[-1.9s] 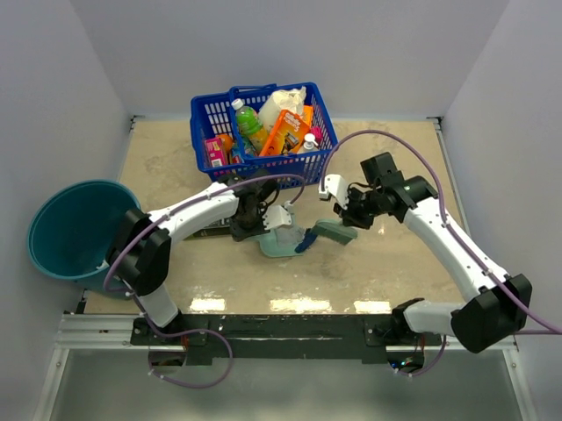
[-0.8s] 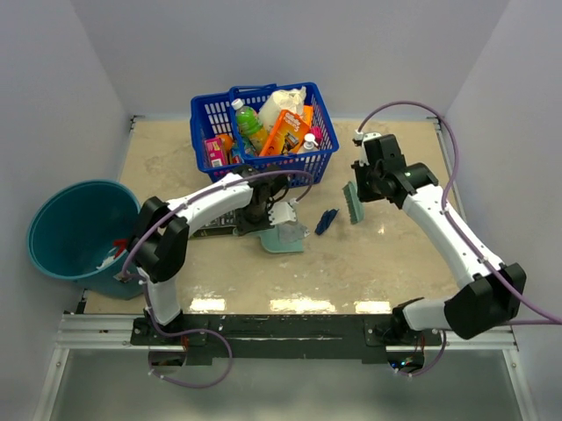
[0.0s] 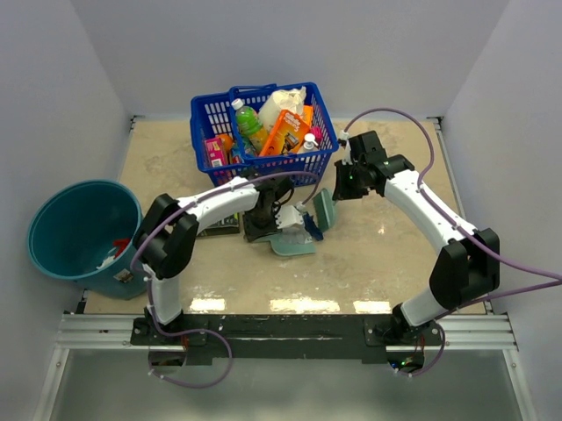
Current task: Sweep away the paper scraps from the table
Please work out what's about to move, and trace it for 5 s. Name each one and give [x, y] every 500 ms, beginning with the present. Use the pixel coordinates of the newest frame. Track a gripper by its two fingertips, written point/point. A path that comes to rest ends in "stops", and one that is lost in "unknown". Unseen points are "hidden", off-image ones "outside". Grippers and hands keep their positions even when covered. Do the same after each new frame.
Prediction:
green dustpan: [285, 236] [287, 236] [289, 237] [290, 236] [292, 235] [295, 234] [300, 227] [290, 196] [232, 171] [168, 148] [96, 140]
green hand brush: [329, 206] [325, 208] [320, 208] [317, 209] [320, 206] [329, 200] [364, 200] [364, 202] [359, 198] [354, 193] [348, 187]
blue paper scrap: [313, 227] [308, 230] [304, 233] [304, 233] [305, 233] [309, 231] [315, 222] [305, 190] [246, 160] [180, 132] [111, 126]
grey paper scrap: [295, 234] [294, 235] [292, 235] [292, 234] [294, 235] [296, 237] [301, 231] [291, 199] [230, 170] [162, 143] [93, 139]
robot's left gripper: [250, 235]/[251, 241] [253, 234]/[254, 244] [255, 235]/[256, 242] [255, 237]/[257, 245] [256, 238]/[257, 244] [259, 238]/[260, 244] [263, 231]/[264, 238] [252, 205]/[254, 213] [209, 184]/[213, 191] [150, 166]/[158, 172] [66, 195]/[78, 199]
robot's right gripper: [336, 198]/[336, 198] [333, 199]/[333, 199] [328, 199]/[328, 199] [324, 199]/[325, 199] [325, 199]/[325, 199] [336, 195]/[336, 194] [374, 189]/[375, 189] [371, 194]/[371, 194] [373, 198]/[374, 198] [367, 193]/[368, 193] [358, 179]/[359, 179]

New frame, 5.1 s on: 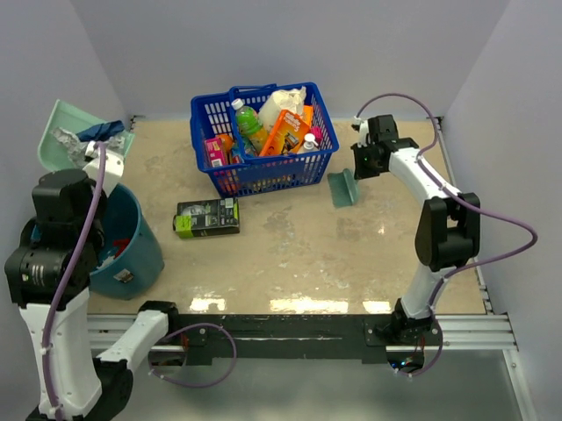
green dustpan: [83, 143] [37, 213] [48, 198] [56, 189] [101, 150] [217, 135] [290, 200] [296, 237] [292, 240] stops
green hand brush: [347, 185] [335, 173] [334, 172] [334, 173] [333, 176] [354, 179] [388, 175] hidden hidden hidden [382, 228]
blue paper scrap: [100, 131] [60, 213] hidden hidden hidden hidden hidden hidden hidden hidden hidden
grey paper scrap: [82, 145] [67, 227] [120, 237] hidden hidden hidden hidden hidden hidden hidden hidden
robot's left gripper: [56, 203]/[68, 206] [0, 266]/[13, 269] [0, 229]/[8, 239] [8, 213]/[14, 224] [35, 184]/[44, 193] [154, 135]/[160, 144] [265, 215]/[264, 223] [260, 236]/[259, 243] [257, 236]/[257, 243] [256, 236]/[256, 246] [253, 224]/[253, 244]
robot's right gripper: [357, 178]/[358, 178] [341, 167]/[342, 167] [338, 168]/[339, 168] [338, 169]/[338, 169] [338, 170]/[338, 170] [359, 175]/[359, 175] [402, 167]/[403, 167] [417, 166]/[417, 165] [389, 188]/[389, 188] [387, 217]/[387, 215] [372, 226]/[380, 197]

